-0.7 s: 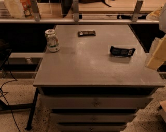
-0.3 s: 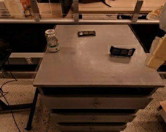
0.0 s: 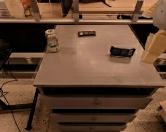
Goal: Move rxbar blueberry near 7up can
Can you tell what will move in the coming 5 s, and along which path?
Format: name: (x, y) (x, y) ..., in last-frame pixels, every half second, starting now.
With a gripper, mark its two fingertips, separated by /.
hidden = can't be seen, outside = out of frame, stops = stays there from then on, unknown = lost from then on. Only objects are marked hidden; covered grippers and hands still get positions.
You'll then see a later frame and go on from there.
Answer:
dark blue rxbar blueberry bar: (122, 52) (122, 52) (122, 52) (122, 52) (122, 52) (122, 52) (122, 52) (122, 52) (122, 53) (121, 54) (119, 48)
robot gripper: (146, 64)/(143, 57) (138, 58)/(137, 51) (133, 55)/(132, 49) (130, 55)/(130, 48) (129, 55)/(128, 48) (128, 58)/(127, 50) (128, 61)/(127, 52) (127, 59)/(127, 51) (126, 58)/(126, 52) (125, 57)/(125, 53) (123, 52)/(123, 48)

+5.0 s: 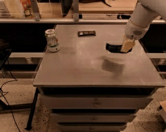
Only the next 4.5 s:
dark blue rxbar blueberry bar: (119, 48) (110, 40) (96, 38) (82, 41) (70, 49) (70, 47) (68, 44) (66, 44) (66, 47) (67, 50)
robot gripper: (123, 52)/(123, 48) (115, 44)/(115, 40) (102, 42)/(101, 38) (87, 44)/(87, 41) (76, 51)/(76, 48) (75, 50)/(75, 46) (73, 46)/(73, 43) (72, 46)/(72, 43) (71, 49)/(71, 43) (71, 51)/(70, 44)

